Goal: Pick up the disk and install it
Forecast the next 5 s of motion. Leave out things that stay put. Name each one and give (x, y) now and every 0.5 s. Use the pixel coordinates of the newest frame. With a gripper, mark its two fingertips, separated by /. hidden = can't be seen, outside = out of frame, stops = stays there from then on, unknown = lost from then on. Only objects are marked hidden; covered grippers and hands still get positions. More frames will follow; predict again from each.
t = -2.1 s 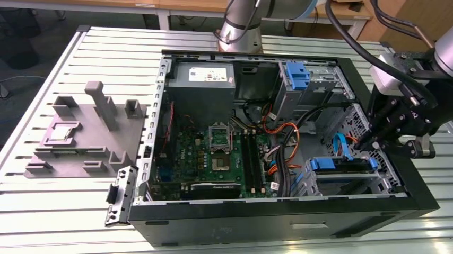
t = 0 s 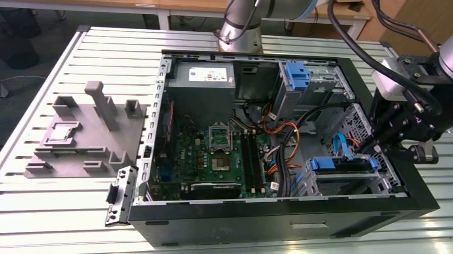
gripper: (371, 146)/(372, 149) (370, 148)/(372, 151) (371, 149)/(372, 152) (370, 150)/(372, 153) (369, 153)/(371, 156) stops

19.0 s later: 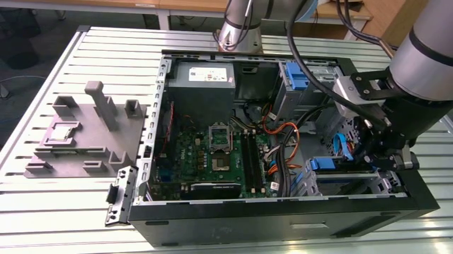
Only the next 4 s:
gripper: (362, 153)/(366, 160) (366, 149)/(370, 156) (369, 145)/(373, 153) (371, 144)/(375, 151) (371, 144)/(375, 151) (363, 145)/(367, 152) stops

